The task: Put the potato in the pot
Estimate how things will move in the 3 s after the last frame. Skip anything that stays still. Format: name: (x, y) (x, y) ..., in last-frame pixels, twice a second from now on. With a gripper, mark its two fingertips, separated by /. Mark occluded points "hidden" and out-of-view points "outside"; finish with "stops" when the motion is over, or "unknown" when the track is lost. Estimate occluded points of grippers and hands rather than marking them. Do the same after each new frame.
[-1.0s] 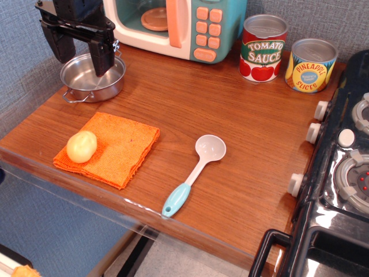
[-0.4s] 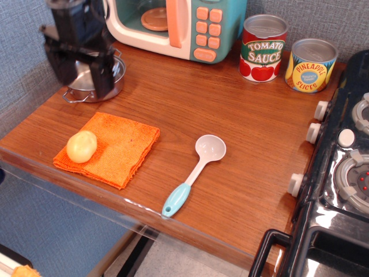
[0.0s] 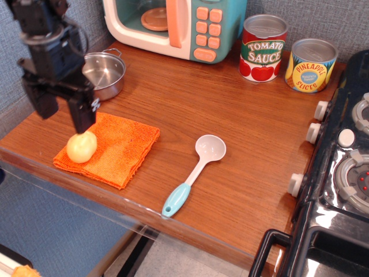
yellow potato: (82, 147) (82, 147) (85, 147) (100, 95) (115, 42) (103, 62) (97, 79)
black robot gripper: (48, 116)/(84, 130) (60, 141)/(98, 152) (72, 148)/(102, 156) (87, 98)/(117, 102) (103, 47)/(132, 49) (89, 65)/(119, 69) (80, 80)/(113, 84)

